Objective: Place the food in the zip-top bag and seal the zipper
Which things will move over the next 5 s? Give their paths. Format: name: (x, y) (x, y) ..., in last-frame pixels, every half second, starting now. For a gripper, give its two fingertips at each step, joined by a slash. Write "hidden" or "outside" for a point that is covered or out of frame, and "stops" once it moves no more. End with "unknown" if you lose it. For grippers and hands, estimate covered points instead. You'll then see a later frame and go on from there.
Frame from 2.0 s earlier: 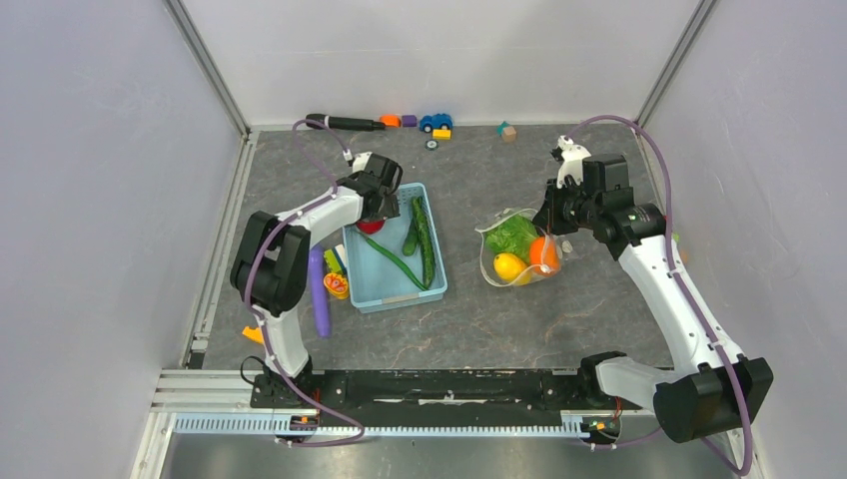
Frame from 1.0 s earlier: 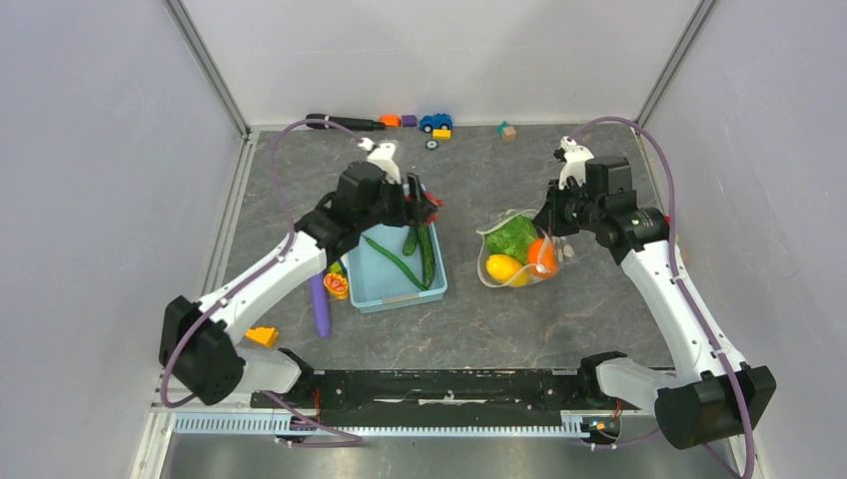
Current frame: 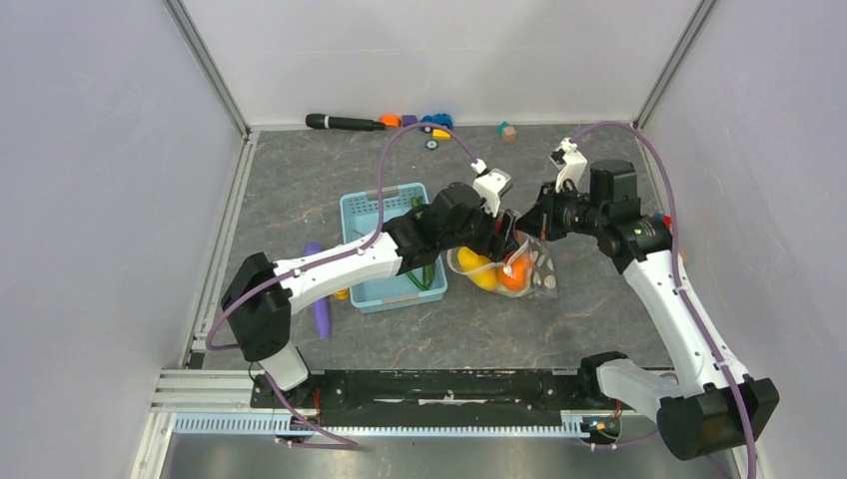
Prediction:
red tomato: (506, 233) (503, 233) (502, 239) (503, 239) (509, 241) (514, 240) (516, 236) (509, 259) (511, 257) (511, 249) (527, 233)
clear zip-top bag: (506, 262) (508, 261) (503, 259) (507, 258) (508, 255) (508, 253) (507, 250) (495, 270) (493, 269) (497, 266) (534, 255)
yellow mango: (478, 267) (480, 269) (483, 280) (489, 279) (488, 273) (491, 268) (494, 263) (483, 281) (488, 276) (495, 282) (537, 277)
orange fruit: (516, 271) (519, 271) (520, 270) (524, 271) (527, 273) (529, 272) (527, 269) (513, 296) (516, 294) (526, 283) (557, 252)
green lettuce: hidden hidden (495, 262) (496, 257) (493, 248) (491, 243) (487, 233) (475, 254) (467, 262) (469, 265) (518, 257)
left gripper: (512, 225)/(504, 255) (513, 225)/(503, 258) (482, 216)/(494, 252) (483, 234)/(473, 271) (474, 238)/(466, 252) (476, 233)/(467, 244) (472, 225)/(464, 232) (474, 233)/(466, 236) (495, 220)/(475, 225) (465, 210)/(450, 229) (426, 215)/(408, 222)
right gripper: (517, 224)/(523, 230) (520, 222)/(525, 229) (515, 224)/(520, 230) (517, 225)/(523, 232) (526, 231)/(532, 238) (540, 238)/(546, 246) (543, 242)/(548, 250) (532, 266)/(538, 271) (534, 261)/(541, 265) (537, 245)/(544, 250) (544, 226)/(550, 232)

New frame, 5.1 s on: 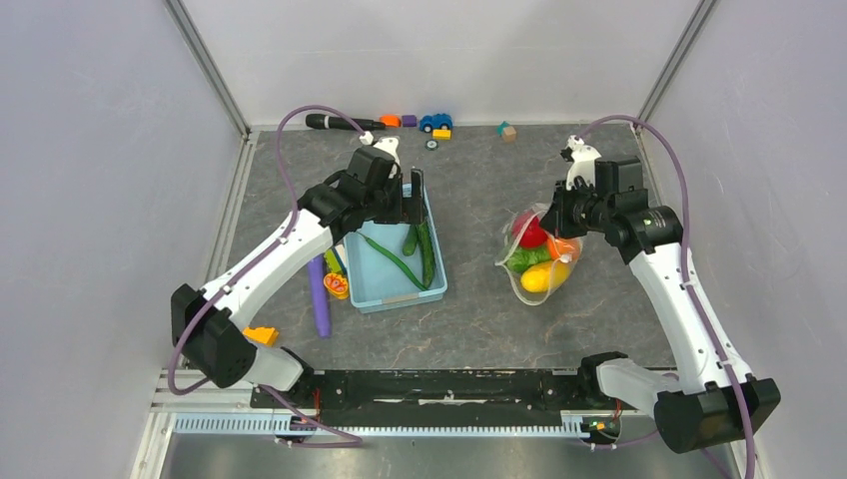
red tomato: (531, 230) (528, 224) (527, 226) (525, 225) (524, 224) (519, 222) (503, 223) (494, 228) (487, 233) stops
long green cucumber: (426, 243) (426, 243) (426, 243) (421, 239) (415, 233) (419, 223) (459, 199) (484, 191) (489, 205) (484, 221) (465, 234)
clear zip-top bag: (541, 253) (533, 247) (525, 247) (523, 246) (521, 245) (518, 243) (505, 244) (497, 248) stops
yellow mango: (545, 275) (528, 271) (511, 268) (508, 267) (508, 266) (504, 265) (488, 265) (478, 269) (480, 274) (492, 275) (479, 275)
orange fruit: (564, 246) (556, 246) (546, 256) (544, 256) (543, 254) (539, 251) (524, 252) (514, 257) (514, 256) (521, 251) (513, 256)
green lettuce: (528, 255) (516, 247) (508, 243) (506, 242) (505, 241) (500, 239) (485, 240) (475, 243) (473, 249) (480, 253) (472, 254)
left gripper: (420, 216)/(400, 220) (421, 210)/(404, 215) (421, 205)/(408, 210) (413, 198)/(403, 205) (403, 191)/(395, 200) (405, 178)/(397, 190) (446, 157)/(436, 173) (475, 160)/(468, 173) (478, 176)/(476, 187) (470, 195)/(468, 205) (447, 213)/(444, 224)
right gripper: (545, 222)/(552, 229) (548, 214)/(554, 221) (547, 218)/(553, 224) (545, 217)/(551, 224) (543, 216)/(549, 223) (538, 215)/(543, 222) (522, 214)/(526, 220) (512, 216)/(516, 223) (506, 216)/(510, 222) stops

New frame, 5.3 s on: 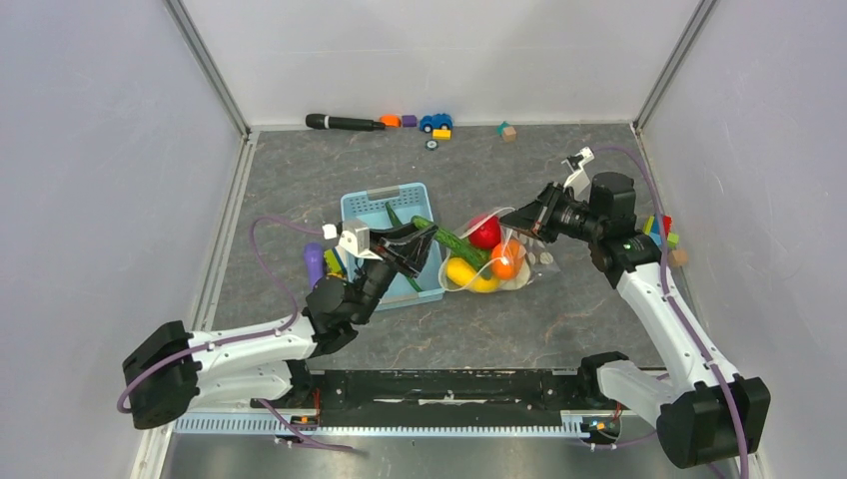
red tomato: (484, 233) (482, 226) (483, 221) (480, 234) (482, 239) (484, 233) (486, 226) (487, 221) (487, 213) (485, 209) (478, 209)
long green cucumber: (453, 242) (460, 260) (462, 264) (463, 265) (463, 260) (463, 253) (463, 247) (463, 244) (465, 234) (473, 218) (476, 213)
clear zip-top bag: (492, 253) (488, 249) (486, 244) (486, 250) (487, 251) (487, 247) (487, 242) (487, 238) (485, 235) (484, 231) (481, 229)
yellow mango: (471, 275) (474, 274) (468, 261) (471, 272) (473, 275) (476, 270) (481, 265) (482, 262) (483, 258) (479, 253) (473, 251)
orange fruit: (508, 259) (510, 252) (505, 248) (510, 253) (512, 252) (513, 245) (514, 238) (514, 238) (511, 233) (505, 234) (503, 233)
green lettuce: (467, 254) (471, 250) (470, 244) (467, 250) (464, 249) (465, 243) (467, 238) (467, 237) (468, 234) (474, 233) (475, 233)
left gripper: (431, 225)/(429, 236) (439, 254)/(433, 264) (451, 261)/(443, 271) (452, 261)/(445, 271) (453, 257)/(446, 267) (454, 251)/(448, 261) (454, 246)/(449, 255) (455, 242)/(448, 252) (454, 234)/(449, 244) (463, 220)/(465, 228) (465, 211)/(469, 220)
right gripper: (500, 218)/(504, 224) (500, 218)/(504, 224) (501, 220)/(505, 226) (504, 239)/(511, 246) (518, 258)/(528, 269) (518, 265)/(529, 279) (511, 266)/(523, 283) (513, 257)/(526, 273) (510, 251)/(519, 263) (495, 244)/(502, 253) (490, 240)/(495, 245)

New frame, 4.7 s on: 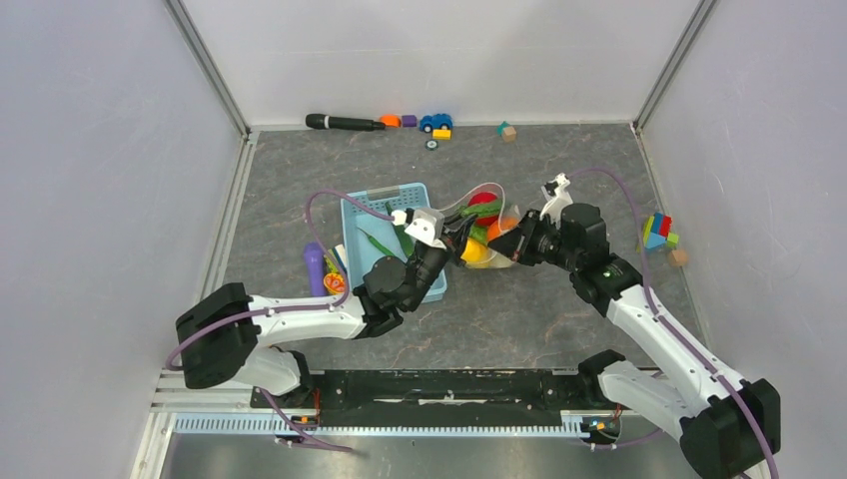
red tomato: (484, 208) (474, 209) (475, 213) hidden hidden hidden (473, 216) (474, 220) (475, 220) (472, 219) (468, 218)
long green cucumber: (476, 212) (476, 213) (483, 220) hidden hidden hidden (495, 223) (496, 225) (496, 225) (494, 224) (490, 223)
short green cucumber: (401, 232) (398, 228) (398, 228) (398, 228) (399, 228) (401, 232) (402, 236) (402, 236) (402, 236) (407, 230) (415, 221)
left gripper: (466, 214)/(471, 222) (465, 209)/(467, 218) (476, 212)/(478, 224) (486, 214)/(485, 230) (482, 214)/(480, 234) (438, 208)/(432, 228) (401, 205)/(391, 221) (397, 211)/(384, 217) (398, 212)/(388, 217) (399, 204)/(392, 212) (401, 193)/(397, 205)

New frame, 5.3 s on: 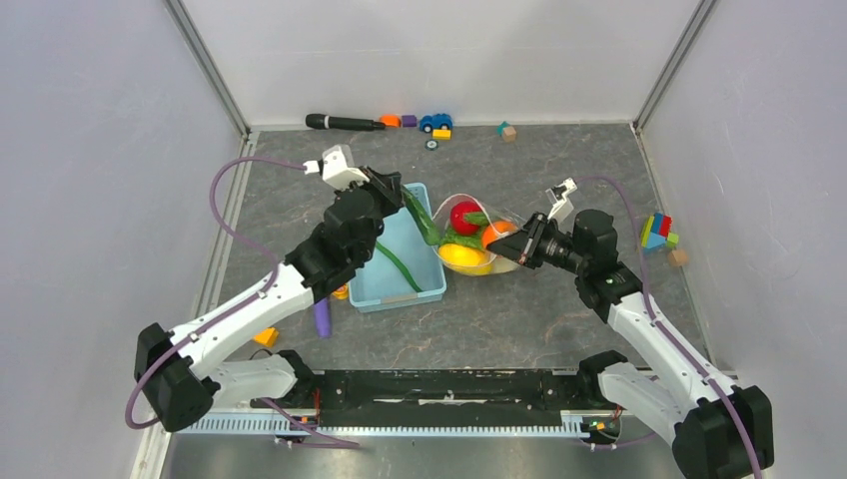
red tomato: (466, 217) (468, 219) (468, 225) (463, 236) (462, 237) (461, 239) (461, 240) (461, 241) (461, 243) (463, 242) (471, 236)
short green cucumber: (420, 216) (449, 224) (468, 237) (479, 252) (480, 256) (480, 260) (481, 263) (482, 267) (483, 271) (485, 271) (489, 261)
clear zip-top bag: (479, 237) (479, 240) (480, 243) (483, 249) (482, 250) (481, 251) (481, 252) (481, 254) (481, 257) (483, 256) (486, 251)
yellow mango: (463, 257) (460, 258) (461, 261) (462, 269) (461, 271) (460, 274) (459, 276) (460, 278) (460, 280) (464, 280) (475, 274)
green lettuce: (463, 238) hidden hidden hidden hidden hidden hidden hidden hidden (464, 265) (466, 265)
left gripper: (402, 185)/(400, 200) (435, 192)/(432, 207) (456, 203)/(453, 220) (465, 215)/(461, 238) (471, 224)/(463, 250) (476, 233)/(465, 262) (473, 240)/(463, 270) (455, 241)/(453, 271) (436, 242)/(443, 271) (430, 241)/(440, 269) (449, 236)/(451, 260)
right gripper: (488, 245)/(492, 250) (485, 239)/(489, 244) (482, 237)/(486, 242) (483, 238)/(487, 243) (483, 235)/(487, 241) (483, 233)/(487, 238) (483, 233)/(487, 238) (482, 238)/(486, 243) (482, 243)/(486, 248) (488, 244)/(492, 249) (509, 235)/(513, 241)

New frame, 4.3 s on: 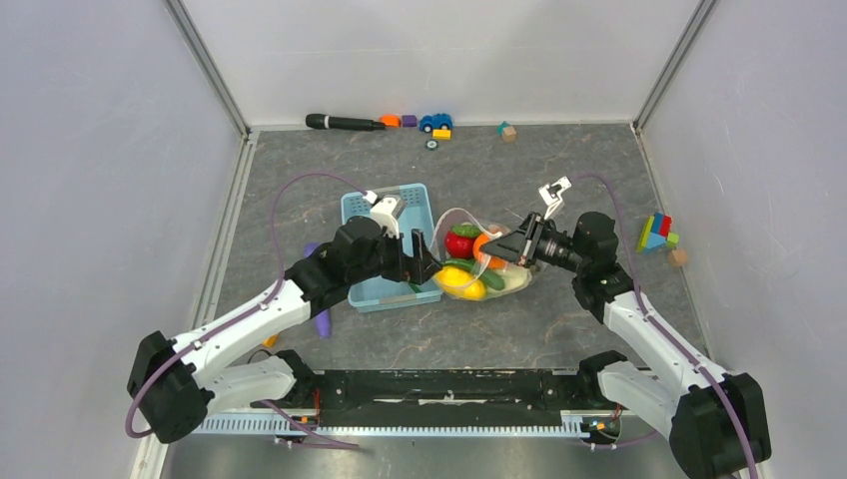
red tomato: (461, 243) (468, 238) (476, 232) (489, 240) (501, 249) (501, 246) hidden hidden hidden hidden (513, 248)
long green cucumber: (479, 234) (487, 233) (496, 232) (507, 237) (518, 244) (520, 246) hidden hidden hidden hidden hidden
short green cucumber: (484, 274) (488, 264) (492, 254) (508, 262) (526, 273) (532, 269) (533, 270) (533, 270) (547, 278) (554, 272) (538, 264)
clear zip-top bag: (482, 258) (485, 253) (488, 247) (503, 252) (519, 258) (520, 259) (521, 262) (523, 262) (534, 269) (540, 267) (530, 261)
yellow mango: (461, 282) (472, 276) (483, 270) (500, 276) (514, 283) (511, 284) (510, 286) (510, 286) (520, 294) (533, 291) (525, 287)
orange fruit: (490, 250) (502, 242) (513, 233) (527, 235) (538, 240) (536, 243) (535, 246) (536, 246) (543, 251) (549, 240) (542, 232)
green lettuce: (463, 265) (465, 265) (467, 265) (488, 263) (512, 262) (520, 262) (521, 264) (521, 265) (531, 273) (547, 274) (536, 268)
left gripper: (423, 242)/(437, 271) (443, 237)/(447, 262) (463, 233)/(458, 253) (488, 226)/(478, 255) (511, 224)/(497, 262) (515, 247)/(498, 281) (514, 259)/(499, 281) (515, 261)/(500, 282) (516, 269)/(504, 283) (526, 268)/(513, 281) (512, 267)/(501, 281)
right gripper: (482, 246)/(486, 251) (503, 238)/(507, 243) (523, 229)/(527, 235) (537, 234)/(541, 239) (546, 241)/(550, 246) (540, 241)/(544, 246) (539, 241)/(543, 246) stops

